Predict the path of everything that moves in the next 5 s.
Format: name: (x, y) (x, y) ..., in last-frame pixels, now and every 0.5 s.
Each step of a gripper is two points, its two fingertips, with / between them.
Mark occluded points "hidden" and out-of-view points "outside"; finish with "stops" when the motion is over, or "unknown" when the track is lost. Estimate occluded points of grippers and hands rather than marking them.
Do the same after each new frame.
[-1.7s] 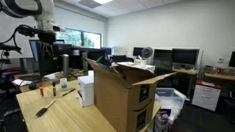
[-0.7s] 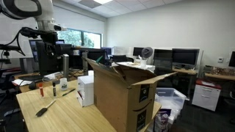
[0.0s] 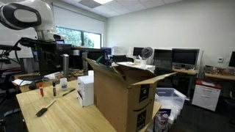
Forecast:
gripper: (58, 71)/(51, 69) (57, 77)/(50, 74) (58, 82)/(51, 79) (59, 82)/(51, 79) (59, 85)/(50, 83) (56, 88)/(48, 86) (57, 89)/(49, 86) (53, 99)/(46, 95) (48, 103)/(40, 98) (47, 103)/(39, 99) (51, 102)/(42, 98)

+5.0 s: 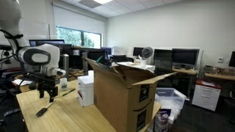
black spatula with wooden handle: (45, 109) (45, 109) (45, 109) (45, 108) (43, 108) (43, 103) (44, 97) (46, 87) (45, 80) (45, 77) (45, 77)
gripper: (51, 102)/(42, 98) (51, 105)/(42, 101) (50, 107)/(42, 104) (49, 108)/(45, 106) (47, 106)/(46, 106) (47, 104)/(46, 104) (50, 96)/(49, 96) (50, 87)/(49, 87) (49, 82)/(48, 82) (48, 77)/(47, 77) (48, 77)/(47, 77)

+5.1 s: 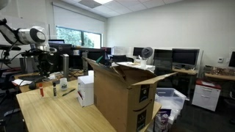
black spatula with wooden handle: (45, 77) (47, 77) (50, 78) (53, 77) (58, 76) (61, 77) (63, 77) stops
gripper: (48, 77)/(47, 77) (49, 77)/(48, 77) (51, 78)/(49, 79) (54, 80)/(53, 80) (58, 78)/(57, 78) (62, 76)/(61, 77) (64, 77)/(63, 77) stops

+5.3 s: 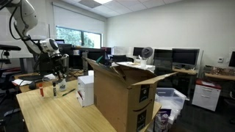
gripper: (64, 78)/(61, 79) (63, 79)/(58, 80) (64, 76)/(57, 78) (66, 72)/(57, 73) (62, 77)/(52, 78) (54, 81)/(42, 80) (51, 82)/(40, 80) (52, 79)/(41, 79) stops

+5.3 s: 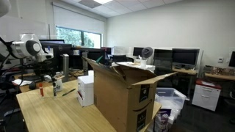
black spatula with wooden handle: (58, 79) (58, 79) (58, 79) (58, 79) (58, 79) (57, 80) (56, 80) (56, 80) (54, 75) (51, 75) (50, 75)
gripper: (54, 80)/(44, 80) (56, 81)/(47, 81) (57, 82)/(48, 82) (58, 83)/(50, 83) (56, 84)/(52, 84) (55, 84)/(54, 84) (54, 84)/(54, 84) (55, 84)/(54, 85) (55, 79)/(54, 79) (52, 77)/(51, 77) (50, 75)/(49, 75)

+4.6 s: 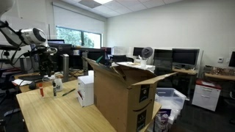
gripper: (51, 76)/(51, 76) (49, 75)/(48, 75) (46, 76)/(46, 77) (46, 77)/(45, 77) (48, 75)/(47, 75) (51, 75)/(50, 75) (51, 77)/(50, 77) (48, 79)/(48, 79) (48, 77)/(47, 77) stops

